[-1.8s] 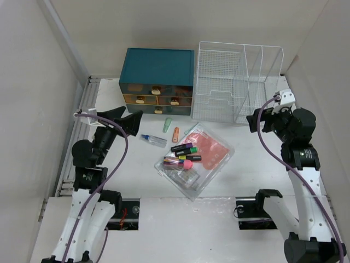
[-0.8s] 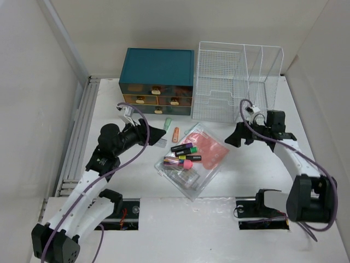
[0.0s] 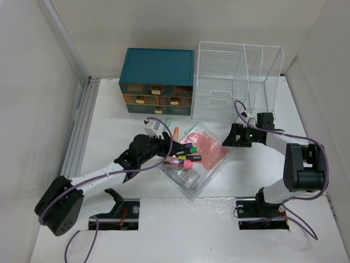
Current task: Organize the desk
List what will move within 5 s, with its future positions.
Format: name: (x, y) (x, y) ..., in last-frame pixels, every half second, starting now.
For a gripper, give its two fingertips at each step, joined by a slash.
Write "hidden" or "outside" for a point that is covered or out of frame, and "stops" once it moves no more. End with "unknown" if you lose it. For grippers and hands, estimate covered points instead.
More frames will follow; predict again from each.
clear document pouch with red booklet: (195, 162) (195, 162) (195, 162) (195, 162) (195, 162) (192, 163) (191, 164) (193, 159) (201, 143) (209, 127) (214, 120)
pink-capped pen tube: (178, 163) (178, 163) (180, 164) (183, 168) (184, 169) (182, 168) (180, 169) (181, 168) (185, 174) (188, 181) (189, 183)
yellow-capped highlighter: (190, 158) (190, 158) (190, 158) (189, 157) (189, 157) (188, 158) (187, 159) (185, 157) (181, 161) (178, 166) (177, 167)
green-capped highlighter: (186, 152) (186, 152) (186, 152) (186, 152) (186, 152) (184, 153) (183, 153) (181, 152) (175, 155) (169, 158) (167, 158)
clear spray bottle with blue nozzle: hidden (154, 140) (154, 140) (154, 140) (154, 140) (154, 140) (154, 140) (154, 140) (155, 137) (156, 133) (156, 133)
robot's left gripper: (172, 143)/(181, 144) (164, 153)/(172, 154) (165, 156)/(170, 157) (166, 161)/(171, 160) (170, 161)/(175, 161) (173, 160)/(178, 160) (176, 159)/(180, 159) (172, 159)/(182, 158) (166, 161)/(177, 160) (165, 154)/(178, 154) (165, 149)/(178, 150)
robot's right gripper: (222, 144)/(233, 145) (218, 143)/(227, 143) (218, 143)/(227, 143) (217, 143)/(227, 143) (216, 144)/(225, 143) (215, 148)/(222, 147) (217, 151)/(217, 151) (217, 144)/(217, 144) (226, 127)/(226, 127) (234, 117)/(234, 117) (242, 104)/(242, 104)

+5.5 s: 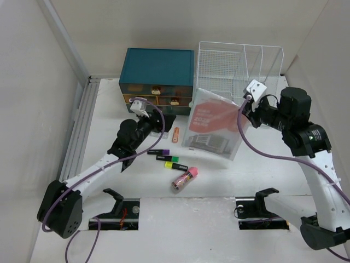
clear document pouch with red booklet: (215, 123) (214, 124) (213, 125) (211, 123) (210, 108) (210, 108) (214, 107) (223, 88) (263, 53) (272, 51) (260, 59)
pink-capped pen tube: (185, 179) (186, 180) (188, 183) (191, 185) (187, 180) (189, 182) stops
robot's left gripper: (162, 113)/(175, 115) (176, 119)/(184, 128) (187, 129)/(191, 137) (190, 131)/(191, 132) (187, 118)/(187, 120) (185, 120)/(186, 122) (186, 120)/(186, 121) (179, 102)/(190, 117) (160, 99)/(175, 109) (158, 106)/(174, 115) (157, 112)/(173, 121)
robot's right gripper: (239, 108)/(239, 108) (240, 107)/(240, 107) (236, 108)/(236, 108) (230, 113)/(237, 101) (243, 100)/(264, 86) (229, 103)/(242, 88) (226, 111)/(226, 107) (232, 95)/(232, 95) (275, 57)/(275, 57) (277, 59)/(277, 59) (254, 69)/(254, 69)

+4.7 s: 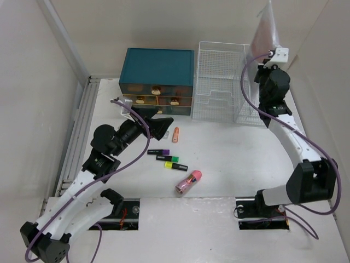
clear document pouch with red booklet: (263, 55) (258, 62) (255, 70) (252, 75) stops
wide transparent drawer with gold handle: (156, 83) (156, 83) (156, 83) (156, 83) (156, 83) (156, 83) (156, 83) (156, 83) (156, 83) (156, 86) (154, 94)
robot's left gripper: (157, 109)/(173, 118) (157, 112)/(173, 121) (158, 113)/(174, 122) (157, 113)/(173, 120) (150, 111)/(168, 112) (153, 103)/(160, 102) (153, 98)/(164, 96) (150, 94)/(162, 92) (152, 93)/(159, 92) (152, 95)/(159, 94) (150, 108)/(157, 107)
robot's right gripper: (264, 62)/(264, 62) (254, 69)/(254, 69) (256, 75)/(256, 75) (250, 75)/(267, 75) (261, 62)/(284, 59) (224, 91)/(224, 91) (222, 94)/(222, 94) (222, 95)/(222, 95) (221, 95)/(221, 95) (219, 98)/(220, 98) (193, 148)/(191, 137)

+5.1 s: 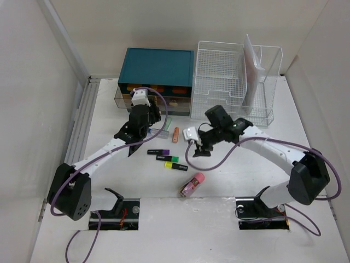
pink-capped pen tube: (192, 185) (192, 186) (191, 184) (190, 182) (183, 166) (174, 120) (170, 95) (169, 82) (173, 77) (177, 74) (180, 70)
robot's left gripper: (150, 109)/(157, 108) (150, 112)/(158, 110) (148, 113)/(160, 111) (143, 113)/(161, 109) (136, 110)/(155, 106) (133, 126)/(151, 121) (135, 128)/(152, 123) (138, 127)/(155, 122) (139, 119)/(156, 115) stops
robot's right gripper: (192, 156)/(189, 144) (193, 178)/(185, 167) (197, 190)/(188, 180) (195, 190)/(189, 183) (187, 174)/(182, 166) (176, 126)/(176, 116) (175, 93)/(177, 84) (173, 87)/(177, 75) (170, 88)/(174, 75) (172, 85)/(179, 72) (177, 68)/(191, 57)

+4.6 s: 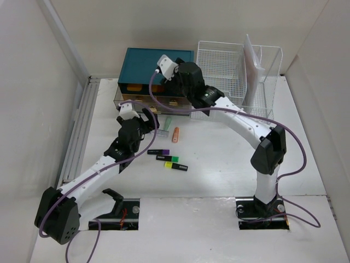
pink-capped pen tube: (178, 72) (181, 69) (183, 71) (185, 73) (187, 74) (184, 78) (178, 84) (174, 89) (169, 99) (169, 99) (170, 96)
robot's left gripper: (138, 119)/(156, 114) (137, 118)/(155, 114) (136, 119)/(154, 115) (136, 118)/(153, 114) (134, 118)/(152, 113) (134, 118)/(152, 114) (134, 118)/(152, 114) (134, 119)/(151, 114) (134, 119)/(151, 115) (139, 118)/(152, 115) (142, 108)/(153, 105)
robot's right gripper: (174, 79)/(183, 67) (177, 69)/(191, 59) (179, 74)/(193, 67) (183, 76)/(196, 71) (185, 79)/(195, 75) (185, 80)/(194, 76) (174, 89)/(182, 84) (169, 96)/(175, 90) (166, 105)/(176, 91) (171, 96)/(171, 95) (172, 107)/(172, 107)

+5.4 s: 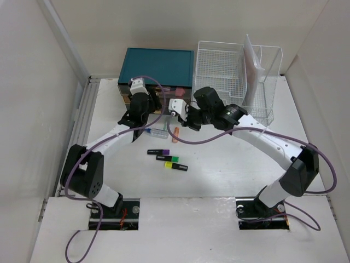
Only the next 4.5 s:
yellow-capped highlighter: (177, 167) (177, 167) (177, 167) (177, 167) (176, 167) (175, 168) (175, 161) (183, 146) (193, 131) (193, 130)
robot's left gripper: (146, 100)/(158, 97) (147, 100)/(159, 97) (145, 100)/(157, 97) (137, 103)/(152, 99) (136, 105)/(150, 101) (131, 106)/(145, 100) (129, 105)/(143, 99) (132, 109)/(145, 104) (128, 105)/(141, 100) (132, 104)/(143, 100)
robot's right gripper: (181, 124)/(181, 124) (186, 148)/(186, 140) (178, 164)/(178, 155) (177, 173)/(176, 164) (176, 174)/(176, 165) (174, 171)/(174, 166) (174, 164)/(174, 159) (185, 141)/(186, 136) (191, 133)/(193, 128) (191, 133)/(193, 128)

